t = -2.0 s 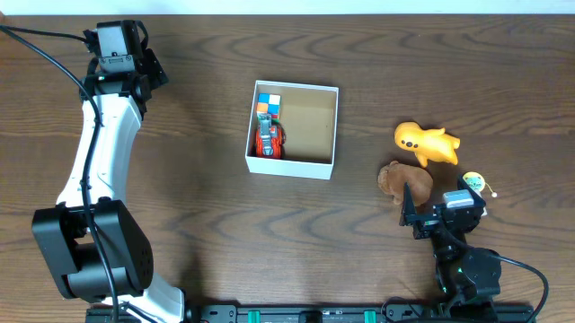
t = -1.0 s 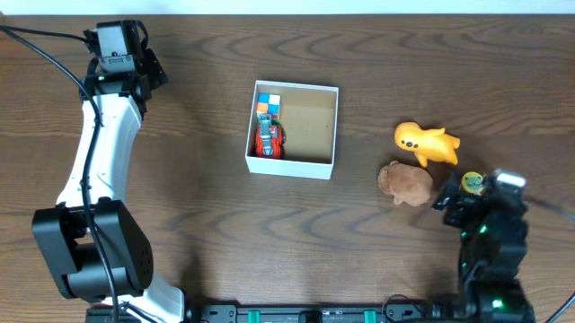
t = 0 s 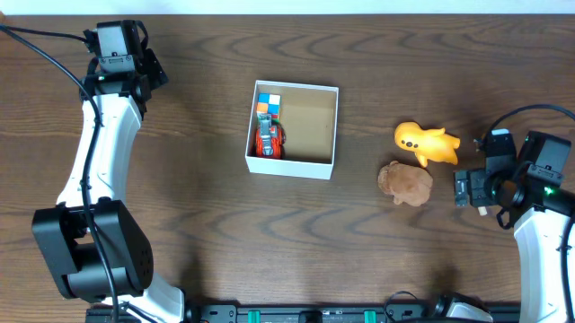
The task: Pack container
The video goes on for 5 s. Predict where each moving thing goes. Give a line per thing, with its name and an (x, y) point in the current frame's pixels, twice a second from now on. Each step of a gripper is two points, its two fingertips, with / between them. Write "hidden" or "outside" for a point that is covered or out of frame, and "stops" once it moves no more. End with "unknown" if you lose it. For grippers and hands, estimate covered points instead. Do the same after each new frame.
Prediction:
yellow-green rattle drum: (477, 189) (476, 188) (475, 188) (475, 188) (475, 187) (475, 174) (444, 97) (363, 41) (313, 64) (297, 95) (299, 106)
robot's right gripper: (456, 180)/(504, 175) (475, 195)/(522, 195) (472, 206)/(510, 206) (470, 204)/(496, 202) (473, 203)/(486, 202) (476, 195)/(480, 195) (445, 102)/(449, 101) (349, 43)/(353, 41) (311, 83)/(313, 81) (304, 110)/(306, 107) (306, 114)/(310, 109)

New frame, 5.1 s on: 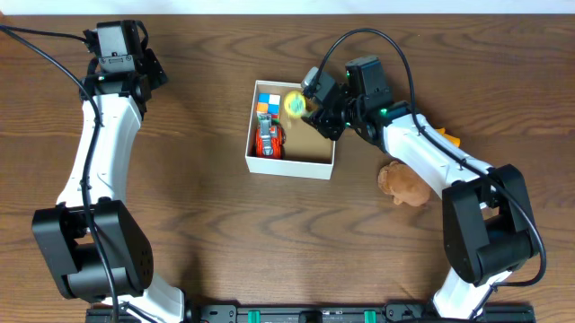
yellow-green rattle drum: (299, 108) (302, 122) stops
brown plush animal: (405, 183) (405, 183) (405, 183) (405, 183) (405, 183) (407, 184) (407, 184) (406, 184) (405, 164) (402, 128) (358, 71)
yellow rubber animal toy: (427, 144) (427, 144) (427, 144) (427, 144) (427, 144) (427, 144) (427, 144) (428, 142) (429, 141) (431, 140) (436, 124)
robot's right gripper: (303, 118)/(315, 102) (314, 97)/(328, 84) (380, 140)/(412, 117) (385, 188)/(415, 166) (389, 188)/(420, 167) (406, 180)/(432, 163) (399, 180)/(417, 165) (394, 188)/(413, 167) (398, 192)/(406, 183) (400, 145)/(401, 145) (363, 52)/(364, 51)

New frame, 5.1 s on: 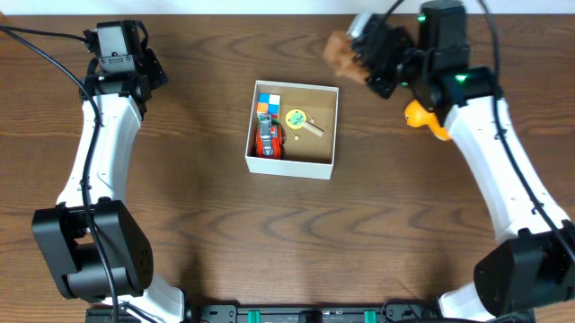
brown plush animal: (348, 58) (324, 92) (309, 71) (297, 60) (301, 88) (304, 116) (307, 138) stops
robot's right gripper: (350, 59)/(350, 58) (326, 89)/(327, 88) (314, 58)/(315, 57) (299, 66)/(300, 65) (312, 112)/(312, 110) (306, 129)/(306, 128) (307, 135)/(308, 134) (310, 142)/(310, 141) (308, 151)/(312, 128) (302, 116)/(311, 88) (401, 95)/(427, 67)

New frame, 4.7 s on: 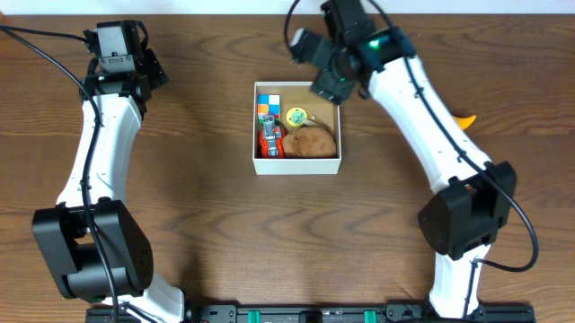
yellow rubber animal toy: (438, 120) (438, 120) (438, 120) (421, 93) (398, 57) (315, 50) (310, 72) (305, 93) (303, 106) stops
robot's right gripper: (328, 87)/(346, 55) (433, 93)/(463, 71) (440, 121)/(468, 100) (435, 134)/(443, 127) (398, 51)/(398, 51) (327, 51)/(327, 51) (310, 86)/(310, 86) (313, 101)/(313, 101) (316, 106)/(320, 99) (313, 95)/(323, 78) (309, 55)/(318, 45)

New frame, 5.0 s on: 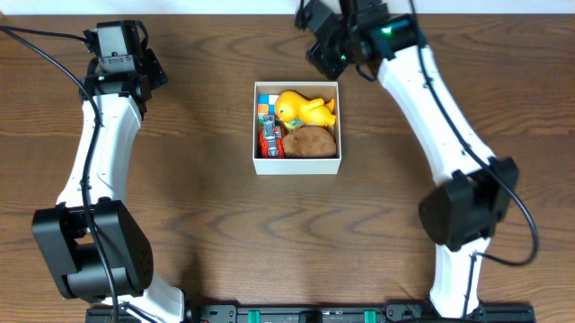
robot's right gripper: (309, 55)/(318, 45) (288, 55)/(288, 55) (292, 101)/(292, 101) (288, 110)/(288, 110) (271, 103)/(271, 103) (280, 120)/(280, 120) (281, 89)/(281, 89) (287, 92)/(287, 92) (295, 113)/(295, 113) (297, 125)/(297, 125) (295, 127)/(299, 122)

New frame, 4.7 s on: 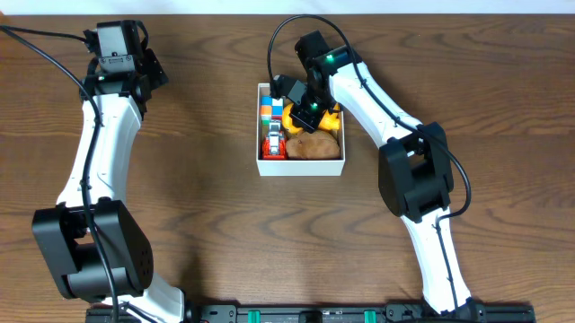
robot's right gripper: (297, 125)/(297, 125) (295, 125)/(303, 112) (296, 90)/(322, 53) (353, 57)/(391, 33) (368, 58)/(408, 37) (360, 23)/outside outside (408, 104)/(470, 72) (407, 153)/(462, 134) (402, 174)/(455, 157) (403, 182)/(456, 166)

